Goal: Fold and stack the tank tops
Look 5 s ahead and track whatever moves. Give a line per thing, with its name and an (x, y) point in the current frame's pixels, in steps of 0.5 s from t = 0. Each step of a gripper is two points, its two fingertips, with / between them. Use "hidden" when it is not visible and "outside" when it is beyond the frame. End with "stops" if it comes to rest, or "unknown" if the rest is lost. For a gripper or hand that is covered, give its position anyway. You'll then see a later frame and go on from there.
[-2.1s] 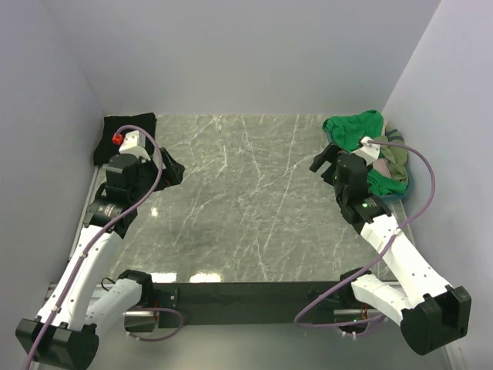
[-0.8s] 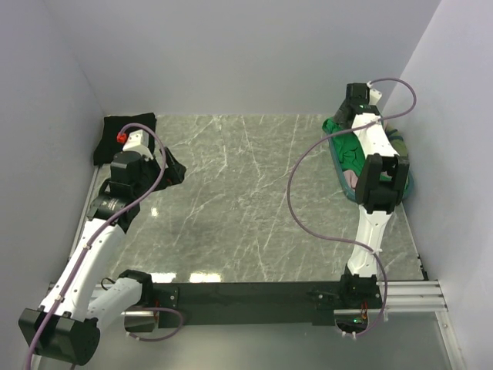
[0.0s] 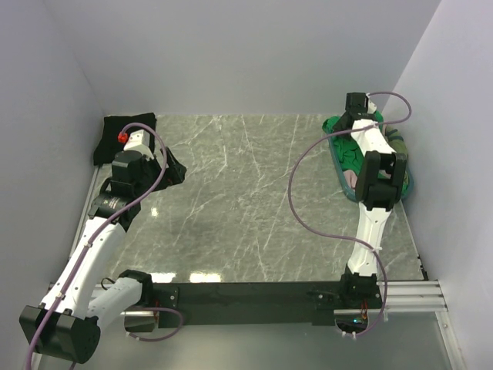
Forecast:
green tank top: (365, 152) (345, 117) (296, 135) (232, 208) (236, 213) (236, 213) (236, 213) (236, 212) (233, 193) (229, 126) (228, 118)
robot's left gripper: (160, 175)/(185, 168) (160, 175)/(184, 168) (153, 175)/(178, 166) (168, 188)/(187, 176) (193, 211)/(207, 202) (200, 195)/(211, 188) (201, 203)/(215, 195) (207, 203)/(207, 203) (211, 164)/(211, 164) (181, 53)/(181, 53) (175, 99)/(175, 99)
robot's right gripper: (337, 135)/(337, 135) (354, 91)/(354, 91) (298, 75)/(298, 75) (279, 238)/(294, 239) (255, 227)/(272, 227) (236, 246)/(252, 244) (233, 249)/(250, 248) (244, 242)/(244, 242) (266, 184)/(266, 184) (289, 78)/(289, 78) (274, 94)/(274, 94)

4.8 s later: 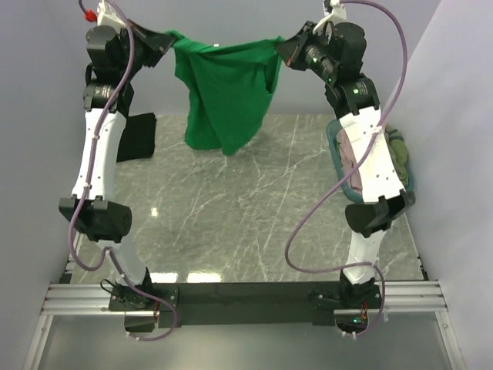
green tank top: (226, 89) (230, 152) (233, 191) (233, 191) (233, 191) (234, 192) (234, 197) (226, 199) (221, 200) stops
robot's left gripper: (173, 36)/(173, 36) (190, 206)/(190, 205) (181, 209)/(189, 197) (197, 207)/(203, 201) (191, 232)/(204, 218) (193, 241)/(208, 228) (198, 240)/(198, 240) (160, 198)/(161, 195) (162, 165)/(173, 152) (194, 187)/(205, 178) (207, 219)/(221, 210)
robot's right gripper: (276, 47)/(276, 47) (268, 214)/(268, 214) (261, 217)/(278, 217) (261, 235)/(266, 234) (254, 248)/(265, 245) (270, 241)/(273, 241) (264, 257)/(265, 257) (182, 234)/(195, 226) (275, 165)/(290, 167) (284, 158)/(292, 160) (293, 173)/(303, 175)

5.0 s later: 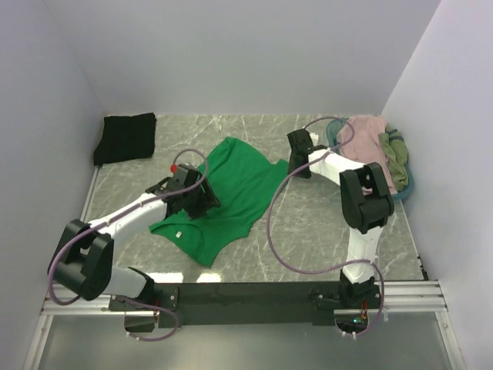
green tank top: (220, 200) (220, 200) (220, 200) (220, 200) (226, 195) (226, 177) (221, 120) (231, 122) (228, 183) (227, 188) (227, 188)
robot's left gripper: (207, 214)/(221, 205) (202, 238)/(217, 231) (190, 255)/(207, 247) (195, 269)/(213, 263) (200, 262)/(206, 259) (179, 196)/(179, 196) (146, 73)/(146, 73) (145, 123)/(145, 123) (160, 214)/(160, 214) (149, 203)/(152, 200) (150, 214)/(157, 203)
robot's right gripper: (293, 174)/(301, 176) (288, 170)/(299, 173) (287, 171)/(290, 172) (290, 172)/(290, 172) (294, 169)/(294, 169) (302, 157)/(302, 157) (308, 81)/(308, 81) (305, 116)/(305, 116) (279, 226)/(287, 229) (284, 210)/(295, 213) (285, 217)/(294, 218)

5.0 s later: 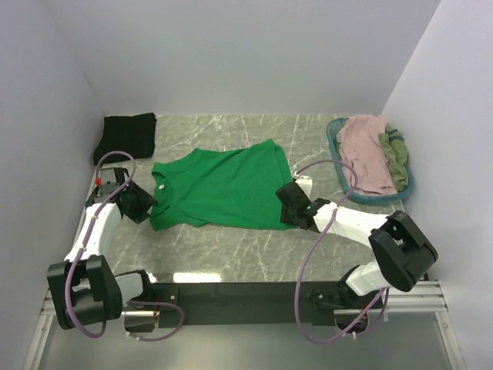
green tank top: (227, 188) (227, 188) (227, 188) (230, 189) (235, 188) (239, 189) (240, 189) (240, 189) (240, 189) (242, 189) (248, 190)
robot's left gripper: (150, 214)/(158, 204) (151, 213)/(159, 202) (152, 205)/(160, 195) (153, 205)/(160, 194) (153, 205)/(160, 194) (157, 198)/(165, 188) (152, 176)/(160, 168) (154, 180)/(163, 172) (155, 180)/(165, 172) (159, 182)/(169, 174) (167, 201)/(177, 194)
robot's right gripper: (285, 217)/(294, 218) (292, 216)/(293, 216) (286, 215)/(293, 216) (292, 213)/(292, 213) (315, 206)/(315, 206) (289, 190)/(302, 192) (196, 218)/(207, 214) (174, 236)/(184, 229) (173, 235)/(184, 228) (194, 233)/(194, 233) (225, 237)/(225, 237)

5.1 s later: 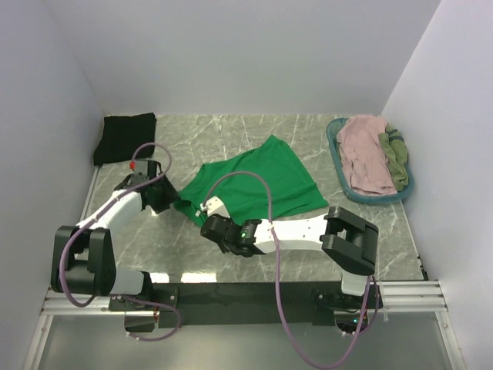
robot's left gripper: (169, 206)/(180, 199) (170, 199)/(179, 192) (172, 208)/(181, 201) (171, 203)/(181, 194) (173, 209)/(181, 202) (177, 204)/(177, 204) (174, 204)/(174, 204) (172, 204)/(172, 204) stops
robot's right gripper: (224, 238)/(224, 238) (227, 242)/(227, 242) (227, 242)/(227, 242) (227, 241)/(227, 241) (227, 240)/(227, 240) (224, 242)/(231, 237) (218, 249)/(226, 241) (210, 260)/(218, 250) (203, 258)/(211, 249) stops

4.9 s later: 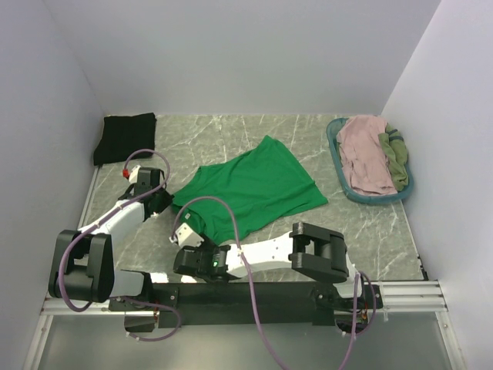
green tank top: (246, 192) (246, 192) (246, 191) (236, 180) (215, 154) (194, 128) (218, 109) (236, 96) (239, 107) (237, 96) (233, 74)
robot's left gripper: (170, 201)/(170, 201) (170, 201)/(170, 201) (170, 201)/(170, 201) (169, 176)/(169, 176) (133, 68)/(133, 68) (118, 28)/(118, 28) (166, 41)/(166, 41) (187, 37)/(187, 37) (188, 69)/(188, 69) (188, 47)/(188, 47) (189, 29)/(189, 29)
robot's right gripper: (203, 258)/(212, 248) (200, 260)/(209, 249) (201, 255)/(205, 251) (212, 230)/(212, 230) (214, 143)/(214, 143) (269, 100)/(269, 100) (277, 70)/(277, 70) (282, 50)/(282, 50) (290, 89)/(290, 89) (299, 74)/(299, 74) (281, 34)/(281, 34)

